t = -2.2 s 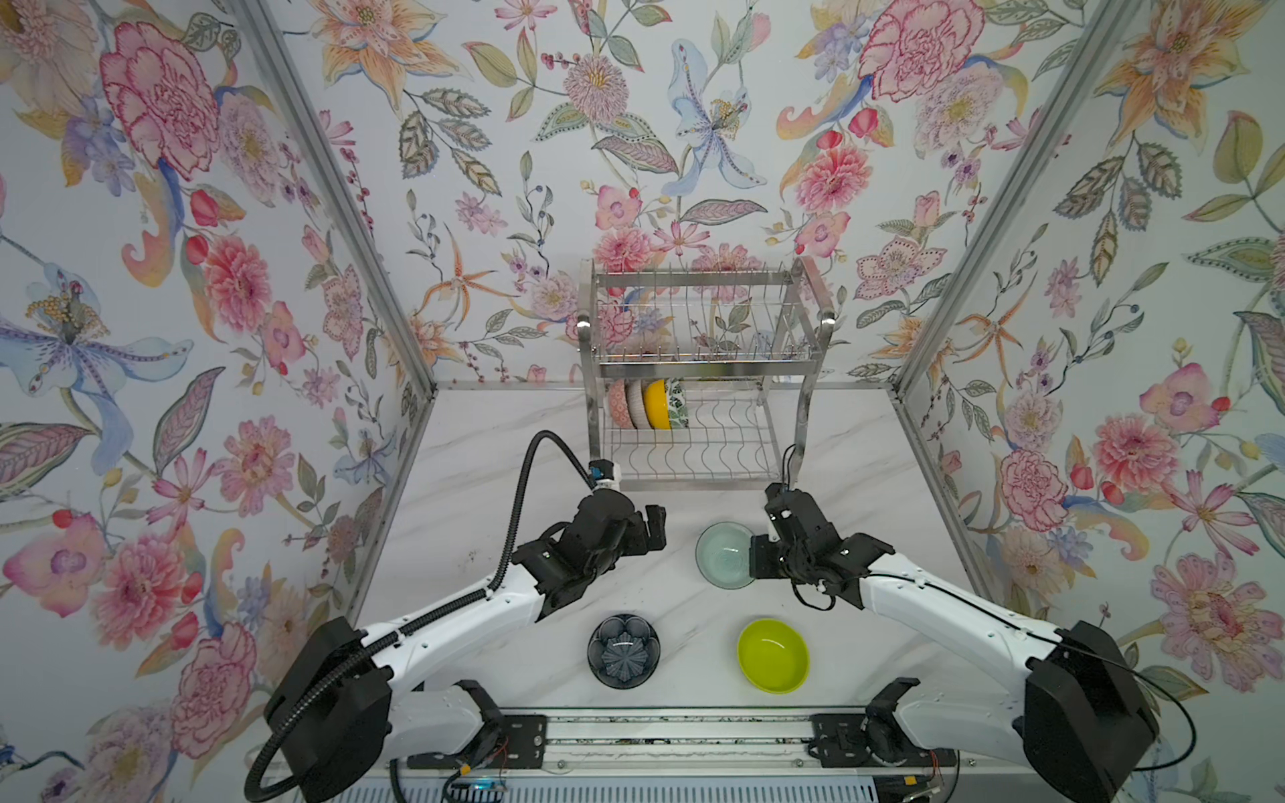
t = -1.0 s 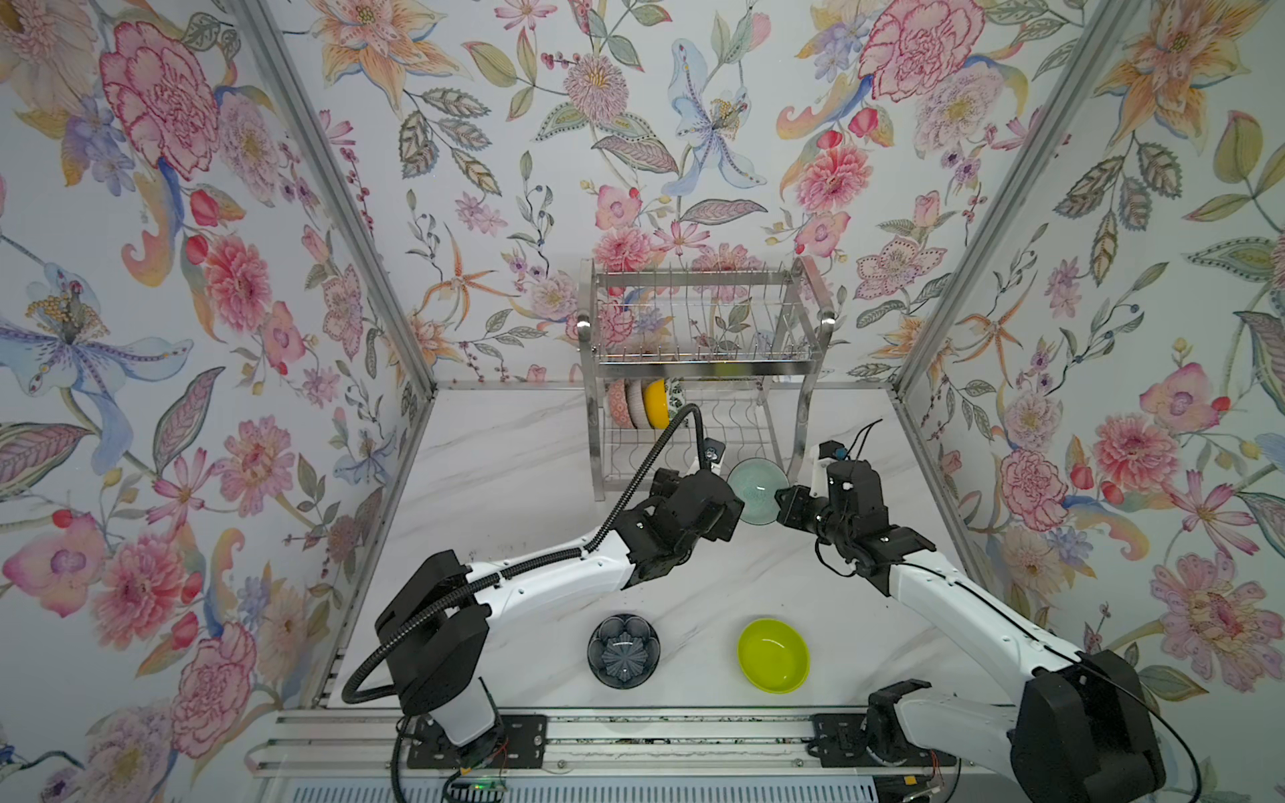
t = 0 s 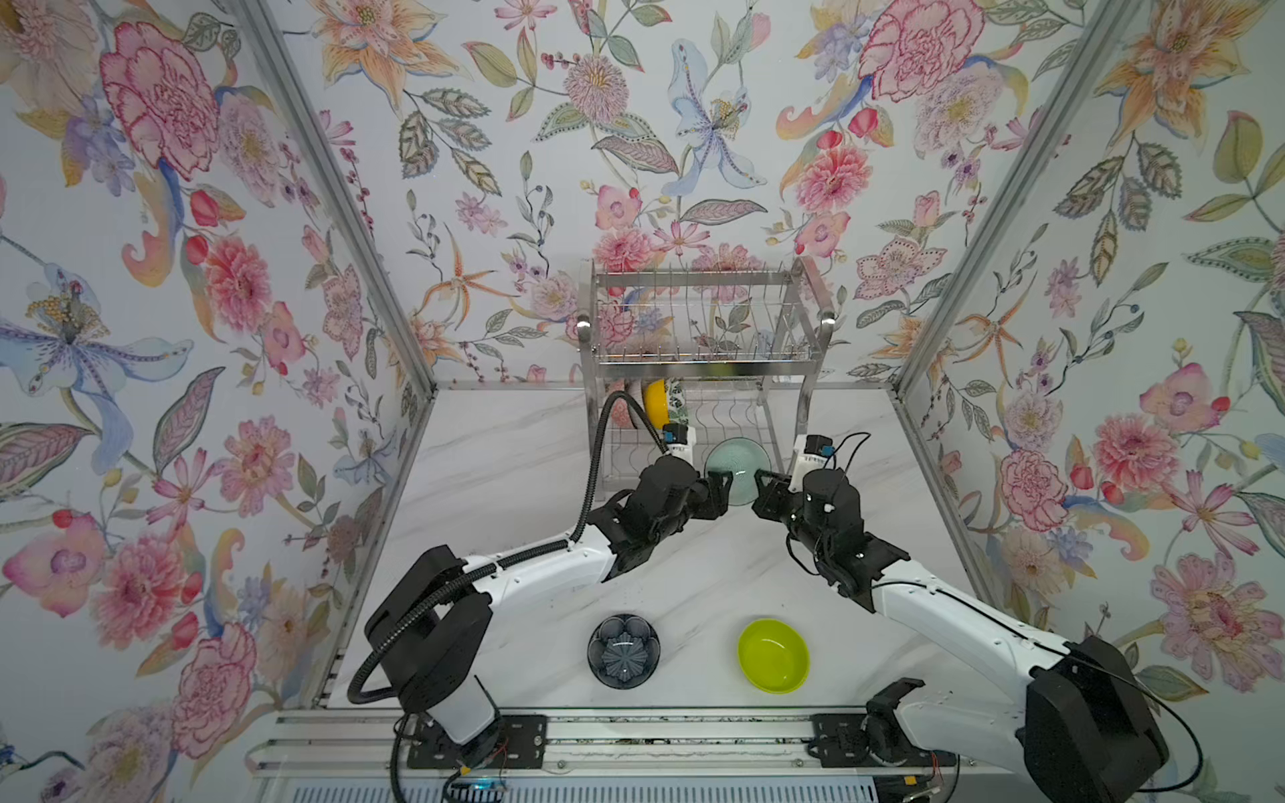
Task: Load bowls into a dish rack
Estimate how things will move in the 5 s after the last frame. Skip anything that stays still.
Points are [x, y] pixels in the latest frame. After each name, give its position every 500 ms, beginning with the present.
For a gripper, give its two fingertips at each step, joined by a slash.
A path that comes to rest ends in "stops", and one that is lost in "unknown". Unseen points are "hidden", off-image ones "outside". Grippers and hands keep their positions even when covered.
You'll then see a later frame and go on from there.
pale green bowl: [737, 472] [731, 466] [725, 468] [711, 454] [715, 460] [718, 464] [717, 456] stops
robot's left gripper: [699, 474]/[731, 474] [702, 462]/[708, 462] [696, 463]/[701, 463] [678, 451]/[683, 451] [659, 455]/[665, 454] [681, 458]/[687, 459] [681, 451]/[686, 451] [687, 447]/[693, 447] [706, 458]/[712, 458] [713, 461]/[718, 462] [701, 452]/[707, 453]
robot's right gripper: [758, 473]/[759, 474] [751, 468]/[753, 469] [737, 458]/[763, 465] [748, 450]/[781, 458] [772, 421]/[800, 432] [769, 425]/[787, 438] [758, 427]/[764, 444] [748, 430]/[749, 444] stops

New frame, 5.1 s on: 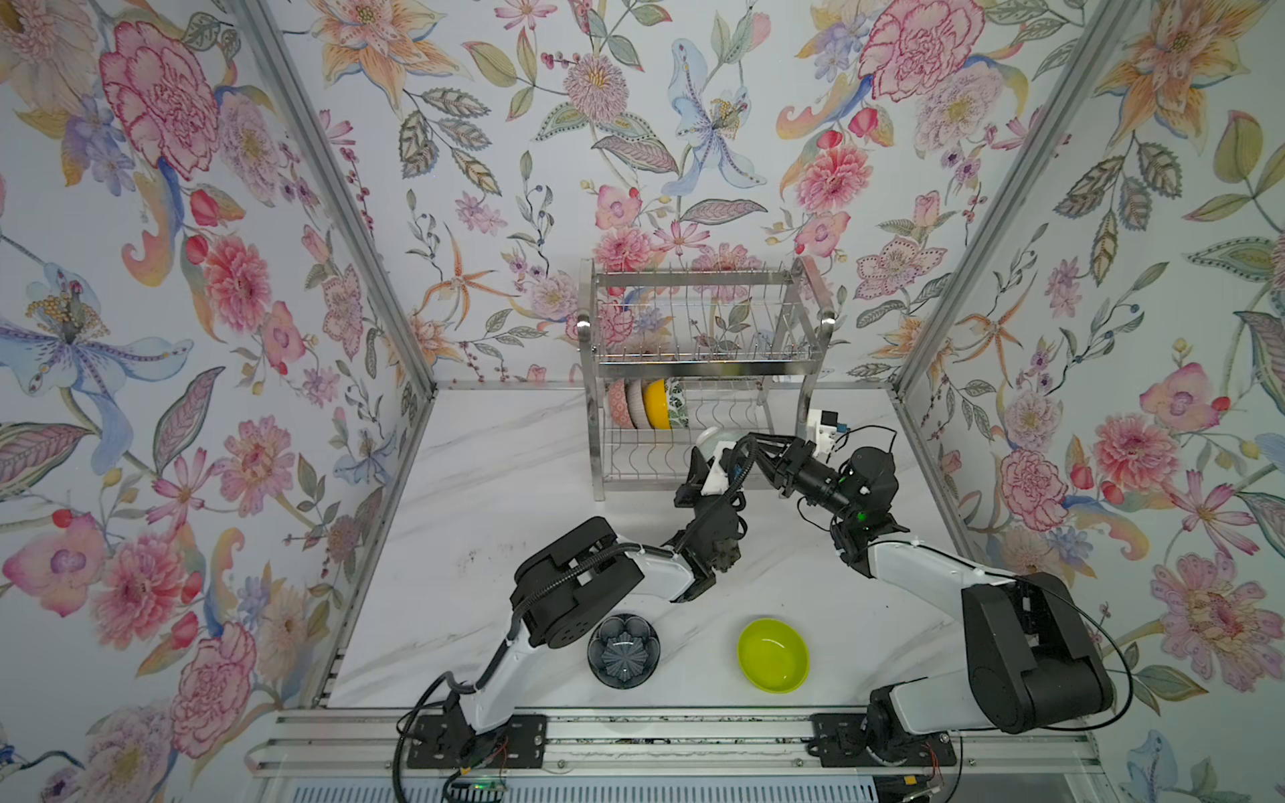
pale green bowl: [719, 448] [724, 446] [733, 447] [742, 450] [745, 449] [750, 447] [748, 450] [738, 450] [725, 444] [718, 434] [714, 410]
robot's left gripper: [694, 448]/[699, 448] [690, 441]/[695, 441] [710, 448]/[715, 449] [719, 452]/[724, 453] [718, 462]/[729, 464] [710, 460]/[738, 467] [663, 446]/[717, 464] [603, 483]/[654, 497] [589, 494]/[638, 505] [604, 488]/[651, 503] [602, 480]/[650, 495]
robot's right gripper: [748, 436]/[748, 444] [747, 436]/[746, 447] [749, 435]/[748, 446] [750, 439]/[749, 444] [748, 447]/[748, 449] [757, 441]/[757, 442] [758, 443]/[758, 444] [726, 452]/[727, 453] [710, 452]/[711, 452] [702, 444]/[703, 444] [698, 414]/[700, 414]

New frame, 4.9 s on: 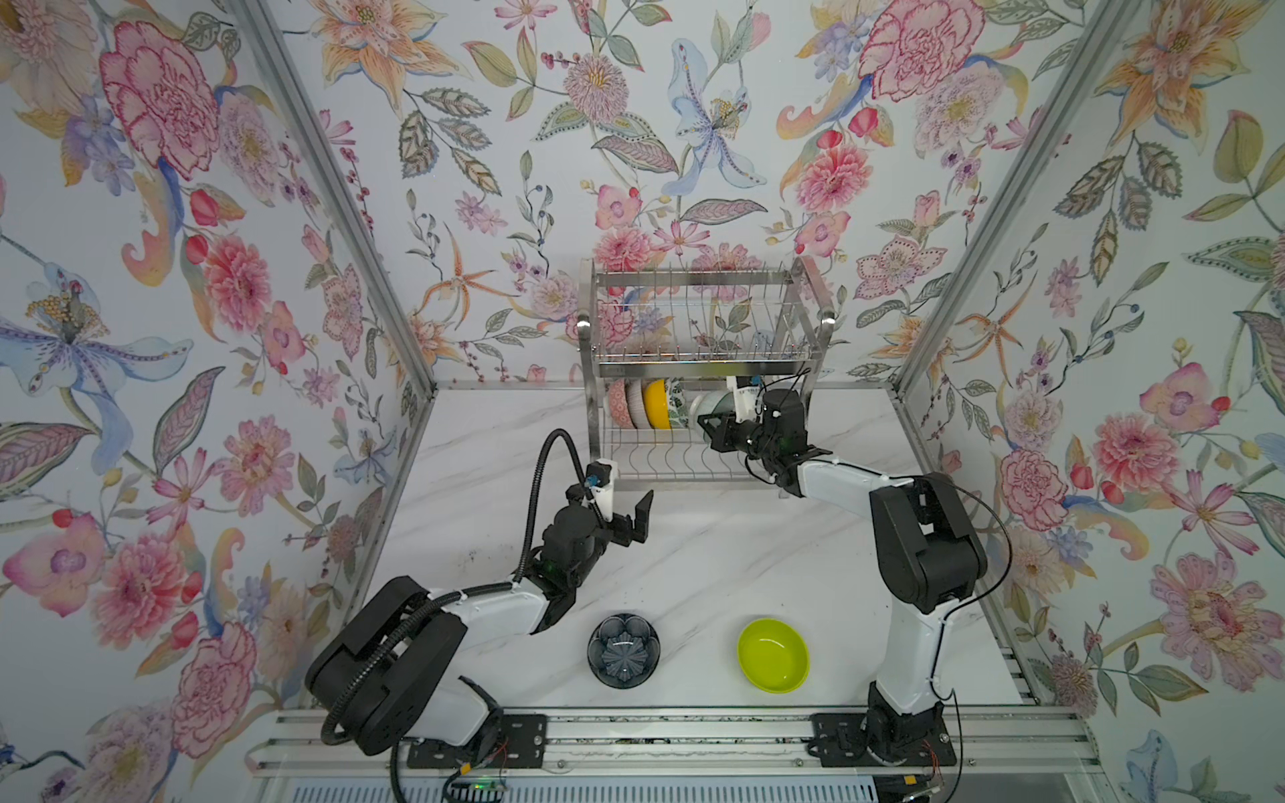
pale green bowl: [715, 412] [711, 399] [701, 401] [694, 401] stops
robot's left gripper: [603, 479]/[651, 493] [601, 480]/[649, 494] [601, 481]/[649, 495] [601, 482]/[649, 496] [601, 482]/[649, 496] [601, 482]/[649, 496] [601, 482]/[649, 496] [601, 482]/[649, 496] [599, 485]/[647, 498] [575, 496]/[627, 498] [570, 558]/[617, 559]
robot's right gripper: [699, 418]/[700, 418] [694, 403]/[695, 402] [683, 393]/[684, 393] [682, 398]/[683, 398] [682, 403]/[683, 403] [684, 402]/[688, 401] [684, 406]/[692, 405] [687, 409]/[702, 407] [686, 426]/[715, 421] [685, 444]/[718, 435] [683, 479]/[725, 470]

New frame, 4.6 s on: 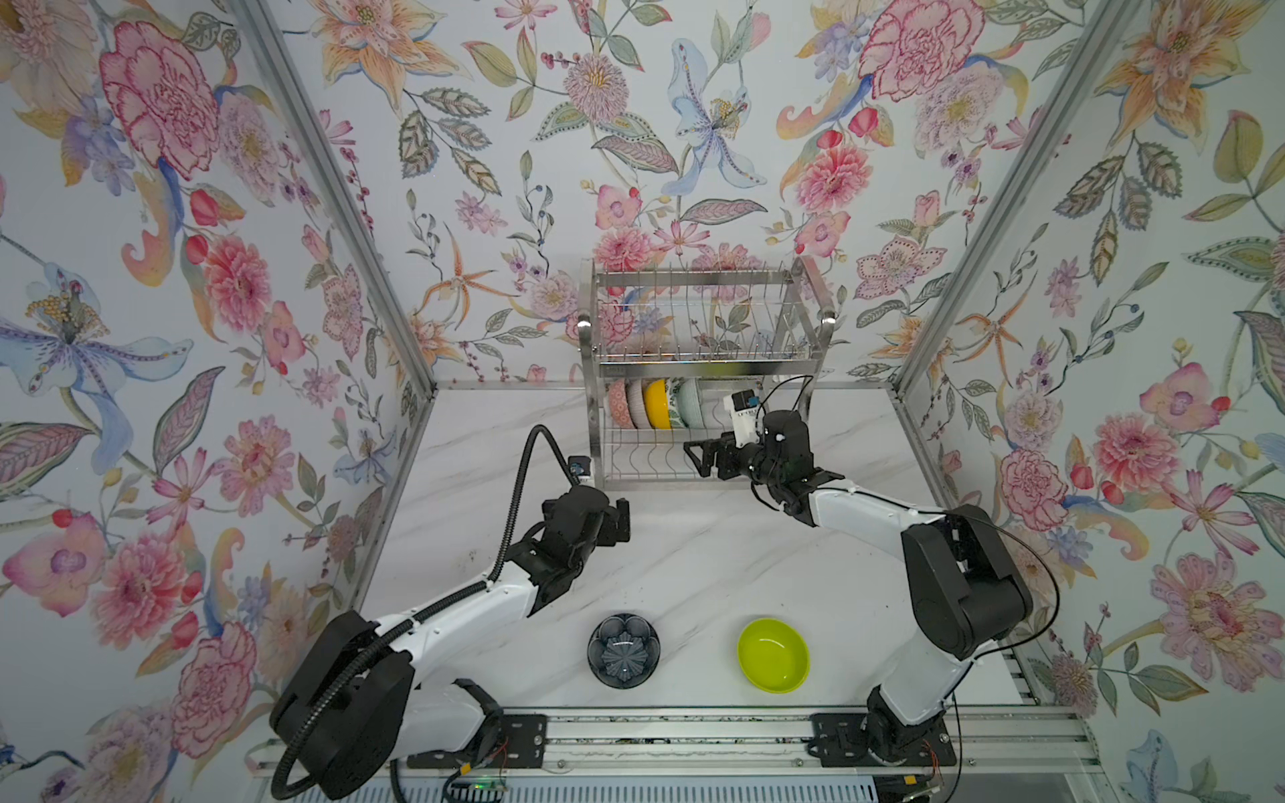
dark patterned bowl: [622, 650] [622, 650] [622, 650] [627, 643] [631, 636] [636, 624] [650, 556] [664, 486] [679, 469] [694, 465] [707, 462]
robot's left gripper: [572, 502]/[623, 503] [567, 571]/[612, 573] [573, 602]/[609, 602] [580, 627]/[604, 628] [593, 632]/[615, 634] [607, 617]/[612, 617] [621, 546]/[625, 547] [632, 485]/[637, 485] [660, 458]/[664, 459] [673, 453]/[678, 454] [677, 452]/[681, 453]
robot's right gripper: [685, 446]/[719, 437] [686, 484]/[727, 475] [693, 483]/[736, 476] [693, 484]/[736, 477] [693, 484]/[736, 477] [693, 484]/[736, 477] [715, 474]/[760, 475] [759, 451]/[800, 465] [777, 425]/[801, 456] [776, 411]/[771, 452] [748, 417]/[735, 453]

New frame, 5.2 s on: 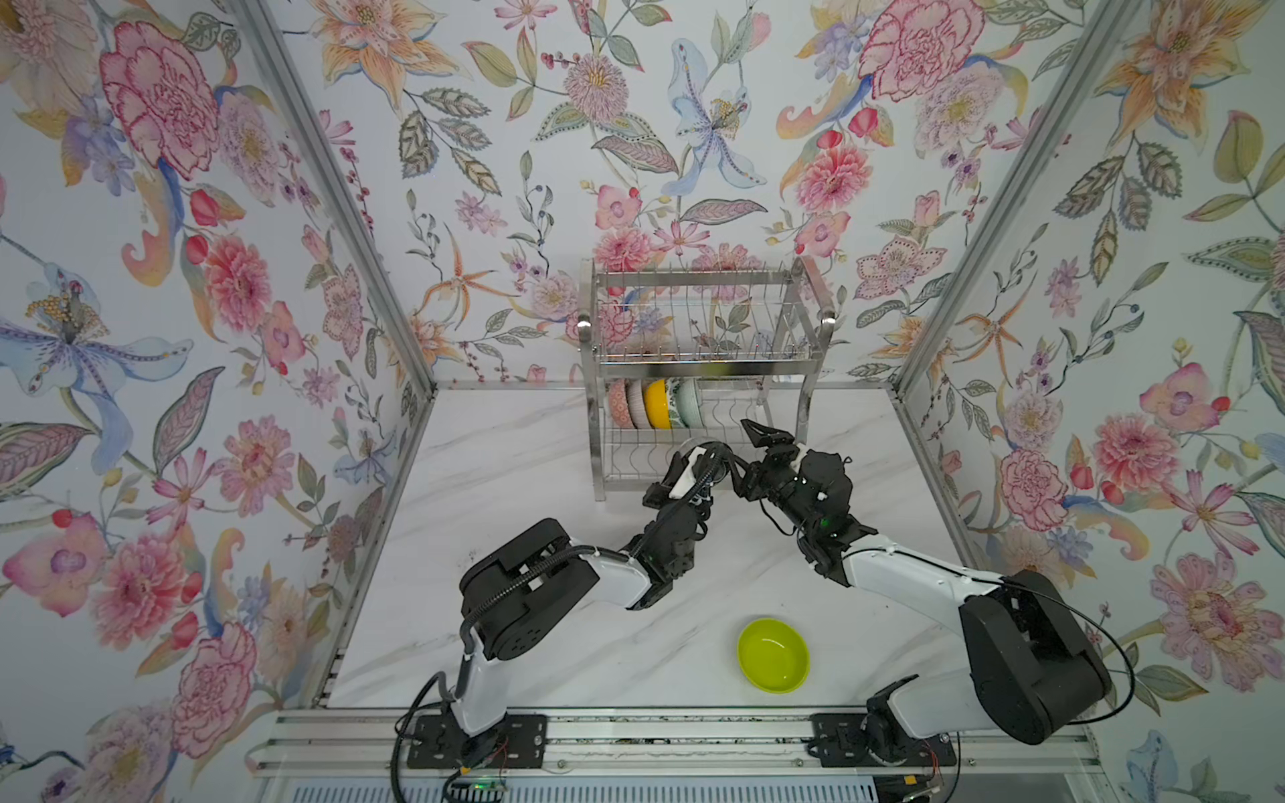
dark patterned bowl: [709, 464] [709, 464] [709, 464] [710, 465] [711, 466] [714, 462] [723, 453] [732, 443] [736, 429] [733, 412] [729, 405]
robot's left gripper: [678, 454]/[682, 455] [680, 454]/[684, 455] [682, 453]/[686, 455] [682, 454]/[686, 455] [680, 459]/[684, 460] [676, 461]/[680, 462] [659, 446]/[696, 457] [636, 437]/[689, 451] [638, 442]/[686, 443] [653, 443]/[698, 442] [660, 447]/[703, 447]
robot's right gripper: [743, 422]/[729, 454] [733, 424]/[720, 448] [716, 424]/[707, 443] [714, 430]/[708, 443] [715, 439]/[711, 447] [709, 441]/[708, 445] [715, 430]/[715, 432] [723, 418]/[724, 419] [716, 423]/[717, 424] [714, 412]/[715, 412] [710, 401]/[711, 401]

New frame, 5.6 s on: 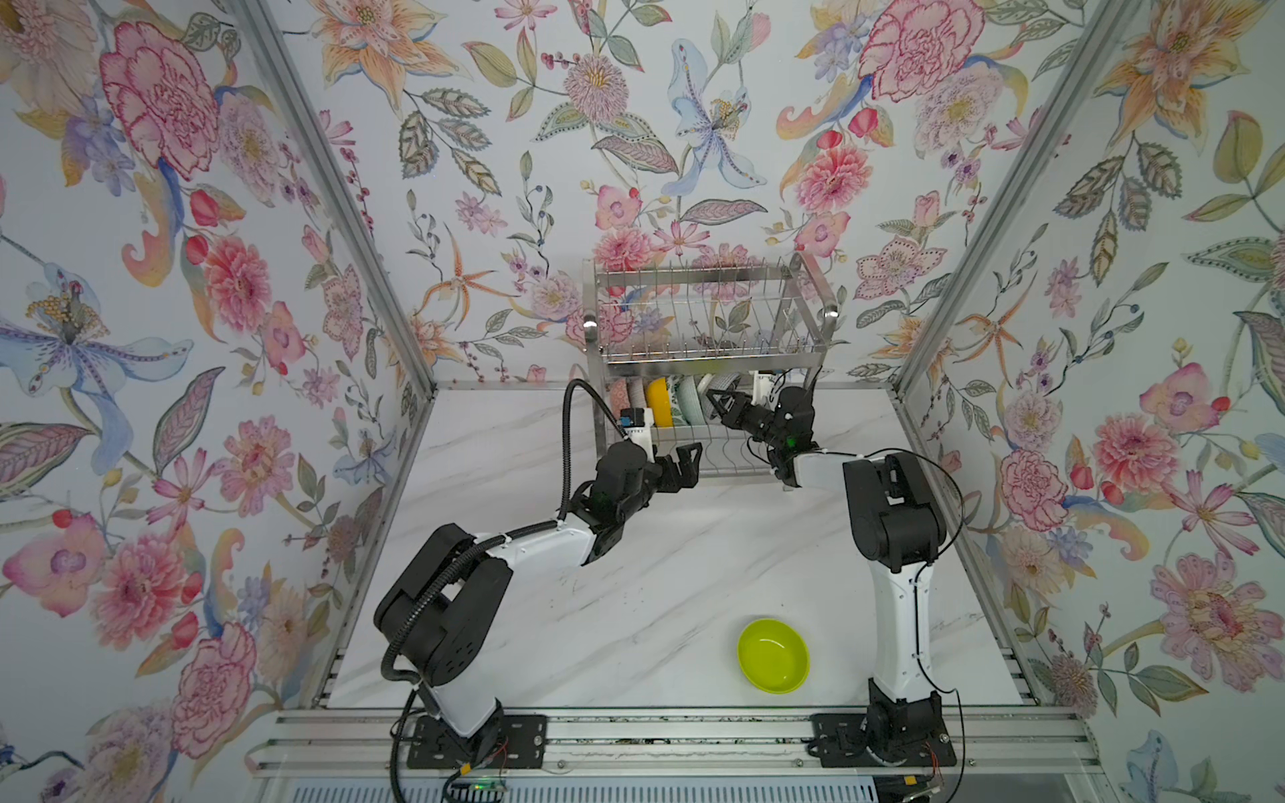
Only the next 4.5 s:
robot's left gripper: [656, 447]/[699, 446] [656, 447]/[699, 446] [656, 449]/[699, 448] [654, 450]/[697, 449] [654, 450]/[697, 449] [654, 450]/[697, 448] [654, 450]/[698, 449] [654, 451]/[697, 449] [648, 454]/[692, 449] [628, 460]/[672, 453]
robot's right gripper: [709, 391]/[710, 391] [709, 393]/[710, 393] [706, 390]/[707, 390] [704, 390]/[705, 390] [702, 390]/[703, 390] [701, 389]/[704, 390] [703, 389]/[707, 391] [706, 389]/[715, 393] [702, 404]/[719, 411] [695, 430]/[725, 433]

